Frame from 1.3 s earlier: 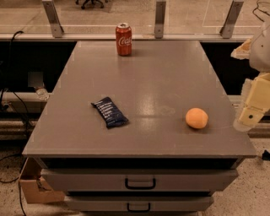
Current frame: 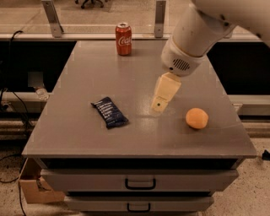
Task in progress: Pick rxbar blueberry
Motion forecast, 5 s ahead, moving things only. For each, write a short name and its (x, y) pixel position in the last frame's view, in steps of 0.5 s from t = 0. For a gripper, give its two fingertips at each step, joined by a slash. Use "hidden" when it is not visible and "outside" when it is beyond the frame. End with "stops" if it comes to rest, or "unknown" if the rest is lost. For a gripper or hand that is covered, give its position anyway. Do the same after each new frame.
robot gripper with cream fingers: (154, 114)/(166, 67) (144, 116)/(157, 72) (134, 119)/(148, 76) (122, 125)/(135, 83) (110, 126)/(122, 86) (105, 125)/(118, 88) (100, 126)/(116, 89) (95, 130)/(110, 94) (94, 131)/(108, 98) (94, 131)/(107, 101) (96, 124)/(103, 109)

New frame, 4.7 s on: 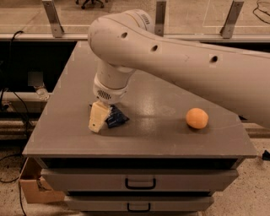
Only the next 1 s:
dark blue RXBAR snack bar: (109, 113) (111, 113) (116, 105)
robot gripper with cream fingers: (94, 130)/(107, 102) (97, 121)/(104, 107) (103, 110)/(107, 100)

